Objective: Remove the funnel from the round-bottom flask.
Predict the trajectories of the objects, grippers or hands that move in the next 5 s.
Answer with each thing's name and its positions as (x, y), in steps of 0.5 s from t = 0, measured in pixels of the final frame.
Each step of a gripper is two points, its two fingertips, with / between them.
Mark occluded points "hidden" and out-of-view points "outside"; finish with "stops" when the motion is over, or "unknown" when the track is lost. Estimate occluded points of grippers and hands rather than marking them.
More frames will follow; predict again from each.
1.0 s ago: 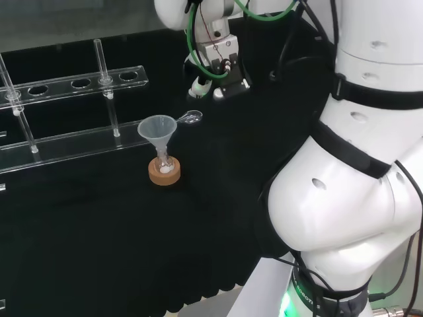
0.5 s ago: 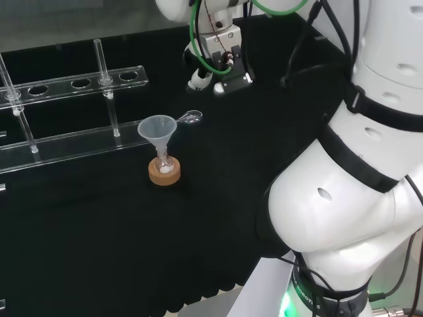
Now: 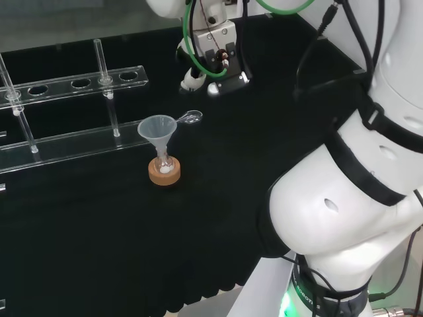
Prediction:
white robot gripper with black fingertips: (183, 92)/(180, 65) (169, 106)/(167, 75) (155, 114)/(154, 84) (145, 127)/(145, 92) (144, 131)/(141, 96) (145, 141)/(137, 110) (150, 143)/(142, 113) (155, 145)/(146, 117) (155, 145)/(148, 119) stops

